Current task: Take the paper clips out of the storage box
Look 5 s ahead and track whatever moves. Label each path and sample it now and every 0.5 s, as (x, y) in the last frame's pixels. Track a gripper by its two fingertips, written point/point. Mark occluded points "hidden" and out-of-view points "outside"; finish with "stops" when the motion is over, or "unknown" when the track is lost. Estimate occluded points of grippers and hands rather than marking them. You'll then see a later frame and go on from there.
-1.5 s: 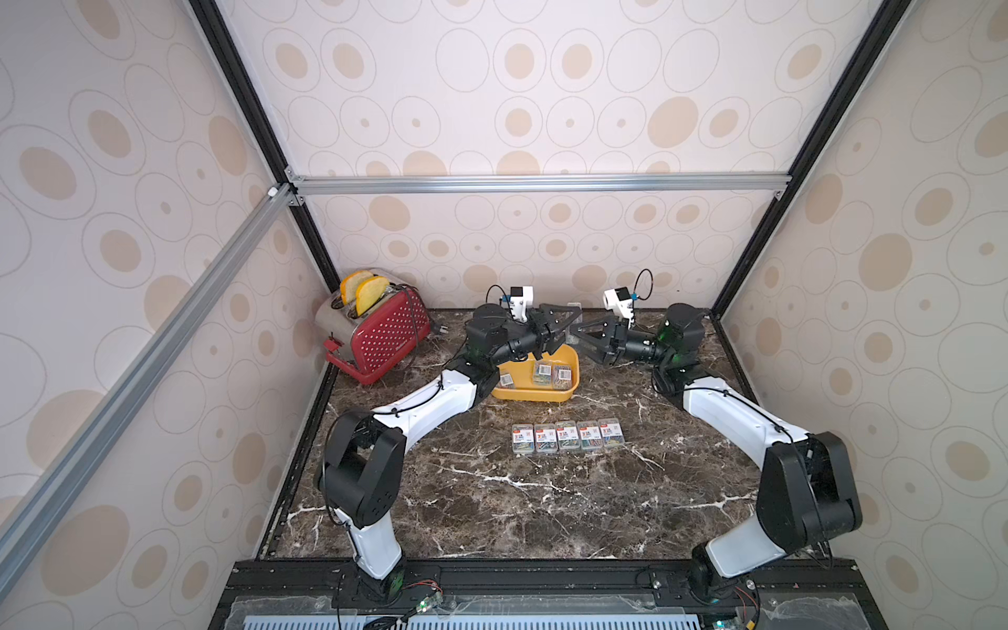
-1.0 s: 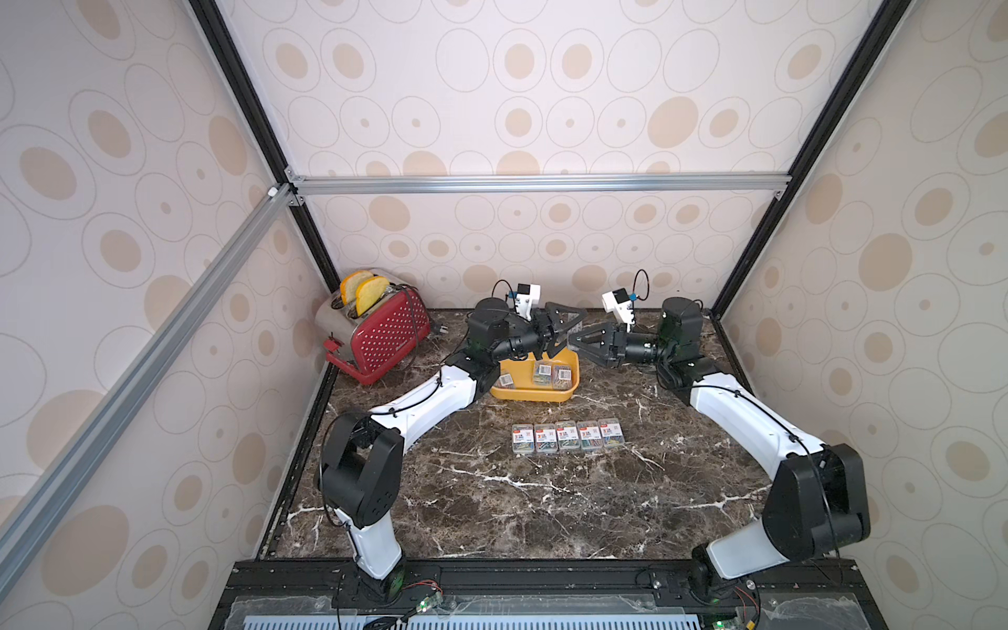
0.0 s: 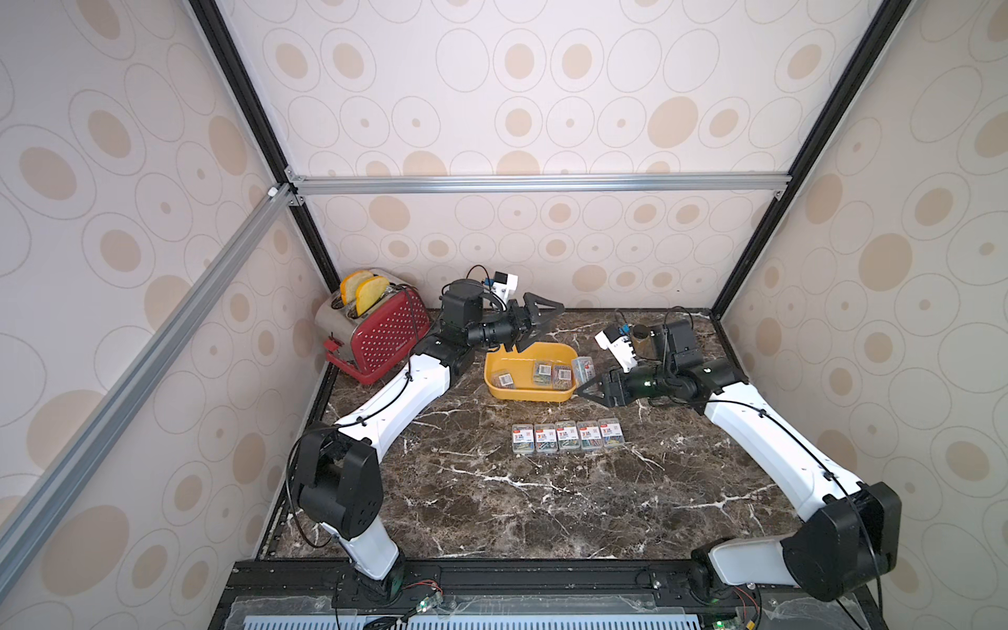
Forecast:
clear paper clip box with red label: (584, 370) (581, 378) (577, 386) (575, 391) (577, 393) (579, 394) (580, 395) (586, 397) (612, 407) (630, 418) (635, 427)
robot's left gripper: (548, 328)/(562, 309) (555, 364)/(574, 348) (556, 387)/(577, 373) (570, 393)/(581, 387) (567, 395)/(574, 392) (571, 392)/(578, 390) (577, 397)/(583, 394) (576, 395)/(589, 389) (527, 364)/(553, 353) (514, 370)/(544, 362) (516, 373)/(545, 366)
robot's right gripper: (579, 391)/(591, 386) (575, 410)/(590, 396) (575, 408)/(590, 393) (574, 409)/(587, 394) (578, 408)/(606, 382) (587, 412)/(613, 392) (571, 417)/(594, 392) (579, 404)/(591, 392) (607, 409)/(623, 402) (630, 432)/(649, 431) (632, 437)/(650, 437)

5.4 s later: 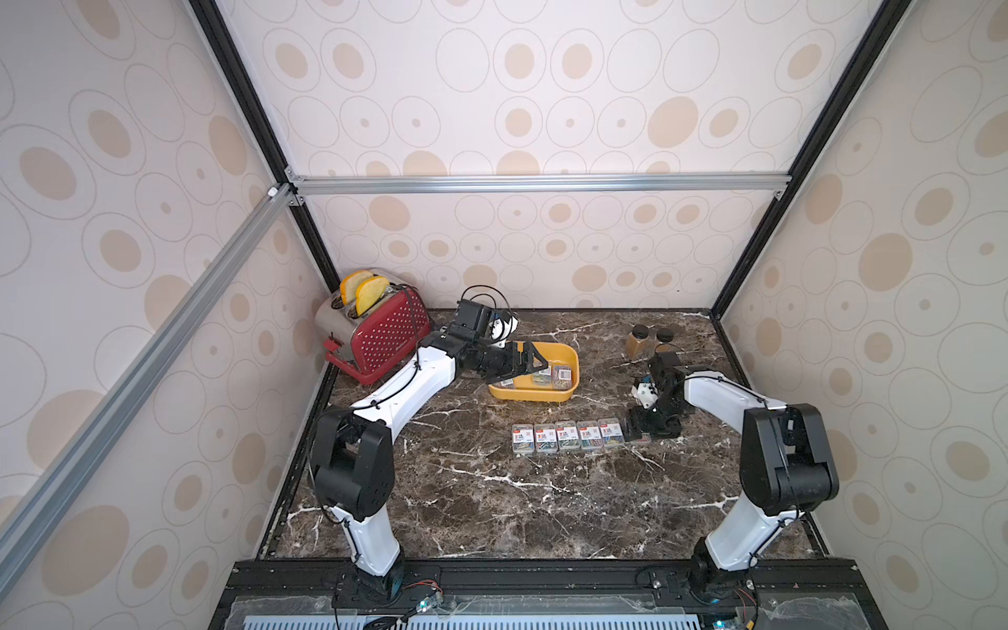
clear paper clip box with red label: (543, 373) (543, 373) (543, 373) (543, 373) hidden hidden hidden (548, 331) (556, 339) (562, 333) (569, 327)
robot's left gripper: (517, 374)/(547, 366) (519, 371)/(548, 364) (519, 370)/(548, 362) (517, 368)/(547, 362) (521, 362)/(551, 364) (519, 367)/(550, 373) (525, 369)/(540, 372) (537, 339)/(552, 335) (551, 349)/(558, 337) (562, 337)/(568, 324) (567, 333)/(571, 320)
robot's right gripper: (626, 438)/(651, 438) (632, 429)/(654, 430) (627, 427)/(646, 429) (624, 420)/(649, 423) (625, 382)/(654, 382) (624, 381)/(652, 381) (621, 380)/(648, 379) (599, 364)/(621, 367) (583, 332)/(593, 346) (573, 314)/(578, 331) (576, 304)/(579, 321)

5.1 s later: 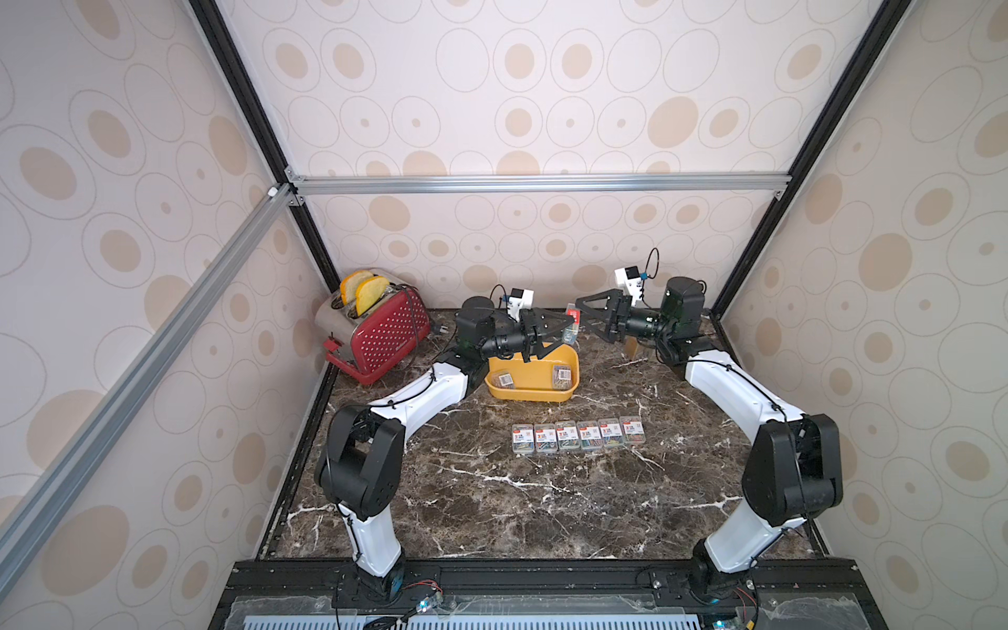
clear paper clip box with red label: (570, 326) (575, 332) (572, 334) (584, 339) (583, 340) (583, 343) (583, 346) (583, 350) (581, 354) (577, 360) (569, 395)
robot's left gripper: (570, 335)/(573, 322) (573, 337)/(576, 324) (559, 350)/(576, 332) (539, 350)/(568, 364) (550, 352)/(580, 370) (558, 339)/(587, 356) (563, 336)/(591, 359) (563, 339)/(590, 361) (571, 347)/(588, 360) (565, 344)/(576, 351) (541, 365)/(551, 372)
robot's right gripper: (576, 303)/(579, 319) (567, 309)/(569, 321) (569, 312)/(572, 324) (582, 318)/(587, 336) (581, 321)/(587, 340) (581, 321)/(587, 340) (581, 327)/(588, 344) (578, 332)/(585, 348) (579, 336)/(587, 350) (582, 334)/(597, 350) (591, 363)/(613, 366)

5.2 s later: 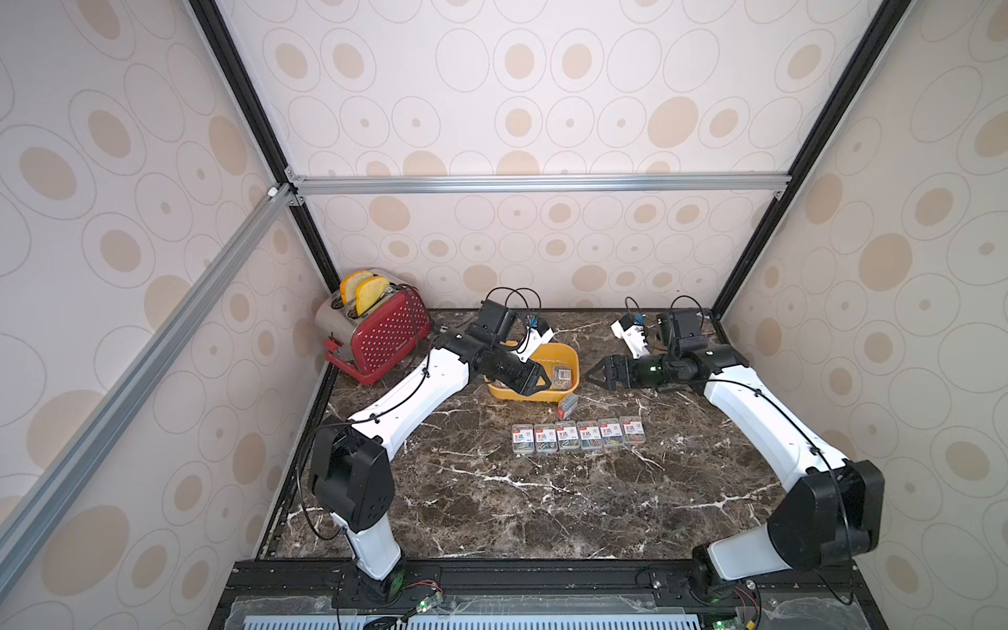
clear paper clip box with red label: (567, 406) (565, 408) (564, 409) (565, 408) (565, 388) (558, 339) (538, 307) (532, 300) (532, 303) stops
robot's left gripper: (537, 378)/(549, 385) (523, 379)/(537, 384) (517, 381)/(532, 385) (514, 381)/(530, 386) (503, 377)/(523, 381) (493, 358)/(512, 355) (499, 322)/(510, 310) (509, 312)/(514, 294) (516, 312)/(520, 298) stops
robot's right gripper: (586, 377)/(611, 377) (564, 408)/(593, 393) (557, 408)/(581, 392) (559, 410)/(576, 399) (559, 404)/(574, 396) (562, 332)/(571, 341) (549, 296)/(549, 309) (538, 294)/(538, 307) (537, 296)/(537, 309) (533, 302)/(532, 315) (532, 302)/(532, 315)

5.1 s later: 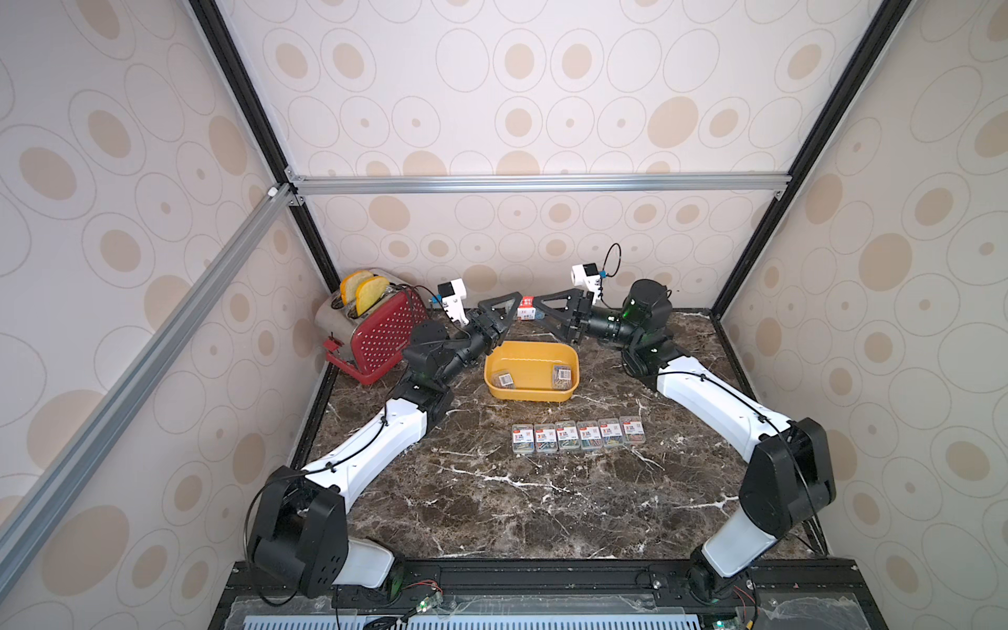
clear paper clip box with red label: (528, 309) (503, 366) (476, 425) (466, 441) (473, 440) (481, 440) (490, 441) (494, 440) stops
robot's left gripper: (518, 308)/(521, 297) (490, 326)/(506, 319) (464, 418)/(484, 415) (456, 433)/(477, 434) (470, 429)/(489, 430) (478, 426)/(508, 426) (474, 433)/(488, 432) (478, 437)/(492, 435) (488, 438)/(498, 436) (487, 437)/(501, 435) (500, 363)/(526, 361)
robot's right gripper: (532, 303)/(532, 316) (572, 323)/(584, 341) (582, 383)/(609, 389) (582, 389)/(610, 394) (581, 391)/(607, 396) (581, 392)/(608, 397) (580, 393)/(607, 398) (579, 393)/(606, 399) (578, 393)/(605, 399) (578, 393)/(605, 399) (581, 385)/(610, 388)

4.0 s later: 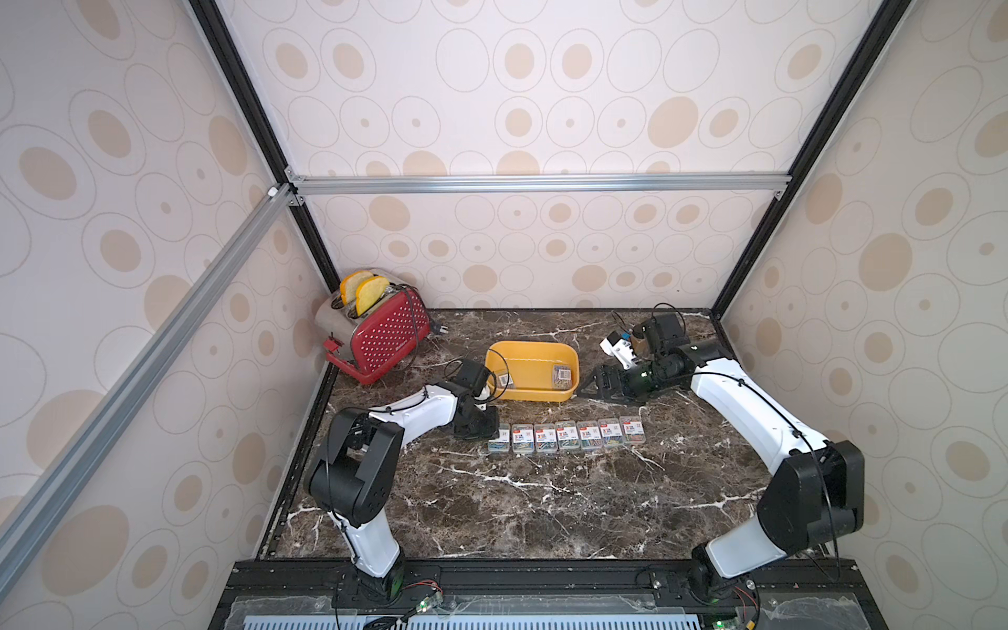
clear paper clip box with red label: (562, 376) (562, 376) (562, 376) (562, 376) hidden hidden hidden hidden hidden (558, 367) (558, 357)
robot's left gripper: (488, 438)/(498, 436) (487, 437)/(501, 435) (500, 363)/(526, 361) (526, 363)/(554, 365) (538, 372)/(568, 378) (541, 375)/(571, 382) (542, 376)/(560, 381) (533, 375)/(562, 385) (543, 373)/(561, 381) (543, 374)/(559, 380) (540, 348)/(555, 344)
robot's right gripper: (578, 393)/(605, 399) (578, 393)/(605, 399) (581, 385)/(610, 388) (596, 384)/(628, 386) (604, 385)/(638, 388) (604, 388)/(638, 391) (603, 388)/(636, 391) (602, 388)/(635, 392) (602, 388)/(634, 392) (600, 387)/(631, 390) (591, 364)/(616, 368)

